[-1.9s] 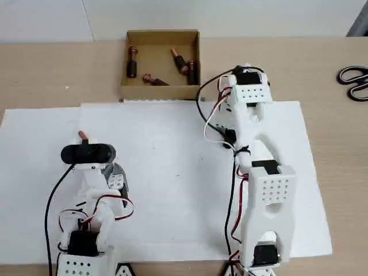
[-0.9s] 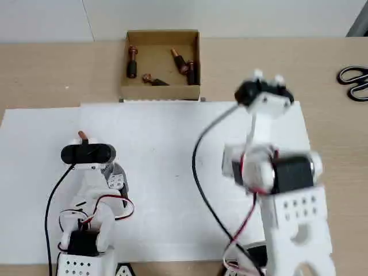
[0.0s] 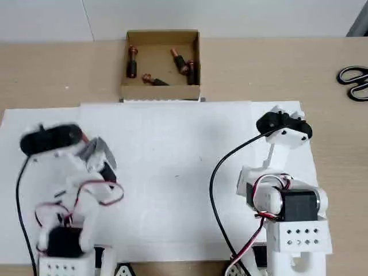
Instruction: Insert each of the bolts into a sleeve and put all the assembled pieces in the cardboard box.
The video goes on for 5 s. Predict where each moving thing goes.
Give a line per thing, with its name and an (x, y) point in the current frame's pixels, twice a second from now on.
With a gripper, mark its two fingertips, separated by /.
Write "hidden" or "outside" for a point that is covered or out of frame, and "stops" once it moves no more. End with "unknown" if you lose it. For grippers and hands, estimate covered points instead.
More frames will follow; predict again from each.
copper bolt: (91, 146) (91, 146) (91, 146) (91, 146) (91, 146) (92, 145) (92, 142) (92, 143) (94, 153) (95, 163) (96, 167)
left gripper: (90, 139)/(99, 137) (64, 111)/(73, 106) (66, 130)/(88, 114) (74, 141)/(97, 127) (80, 148)/(100, 137) (85, 148)/(95, 141) (86, 146)/(93, 139) (88, 148)/(92, 138) (84, 141)/(99, 122) (80, 133)/(106, 106) (71, 116)/(104, 84)

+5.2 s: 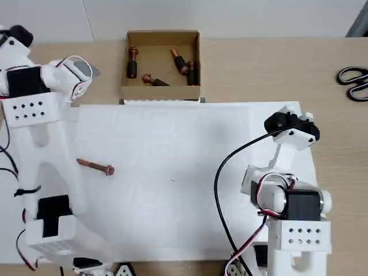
copper bolt: (96, 167) (96, 167) (96, 167) (96, 167) (96, 167) (96, 167) (98, 162) (100, 151) (107, 139) (131, 124) (128, 131)
black sleeve: hidden hidden hidden hidden hidden hidden hidden hidden hidden (253, 181) (247, 175)
left gripper: (66, 107)/(100, 74) (72, 116)/(112, 103) (80, 126)/(105, 138) (89, 142)/(99, 162) (96, 156)/(98, 172) (100, 162)/(99, 174) (102, 159)/(101, 169) (105, 148)/(103, 158) (110, 135)/(110, 146) (130, 119)/(138, 126) (123, 125)/(135, 126)
right gripper: (262, 181)/(277, 186) (262, 181)/(277, 186) (262, 181)/(277, 186) (262, 181)/(277, 186) (261, 181)/(276, 185) (258, 181)/(273, 185) (255, 181)/(270, 184) (255, 180)/(270, 184) (253, 180)/(269, 183) (244, 178)/(263, 179) (238, 169)/(255, 170)

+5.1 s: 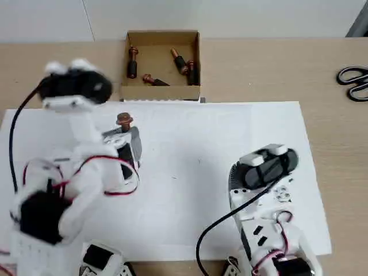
copper bolt: (127, 134) (157, 150) (176, 160) (159, 150) (168, 158) (175, 166) (191, 176) (199, 175) (206, 171) (211, 144) (215, 111)
black sleeve: (245, 174) (213, 179) (186, 183) (185, 184) (186, 182) (189, 180) hidden hidden hidden hidden hidden
left gripper: (120, 127)/(133, 127) (148, 141)/(162, 141) (165, 151)/(181, 150) (148, 143)/(162, 140) (156, 149)/(170, 146) (163, 160)/(177, 159) (179, 173)/(187, 174) (159, 172)/(170, 176) (131, 168)/(145, 174) (120, 166)/(133, 170) (114, 164)/(124, 167)
right gripper: (236, 167)/(254, 168) (205, 177)/(221, 174) (179, 185)/(194, 178) (177, 184)/(192, 177) (177, 182)/(193, 176) (181, 181)/(196, 175) (187, 181)/(202, 174) (193, 178)/(207, 171) (198, 174)/(213, 168) (203, 147)/(218, 142) (208, 115)/(223, 111)

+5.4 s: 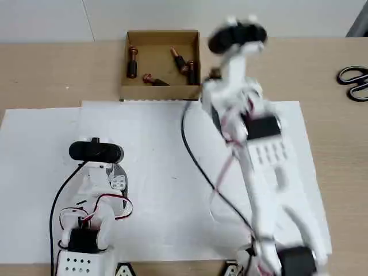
copper bolt: (219, 84) (200, 49) (181, 62) (178, 75) (171, 80) stops
right gripper: (212, 89)/(227, 86) (194, 56)/(208, 52) (175, 68)/(188, 64) (174, 72)/(194, 66) (173, 62)/(194, 56) (182, 60)/(204, 57) (206, 72)/(228, 69) (242, 116)/(264, 116) (242, 157)/(265, 156) (238, 174)/(256, 171) (237, 176)/(254, 173)

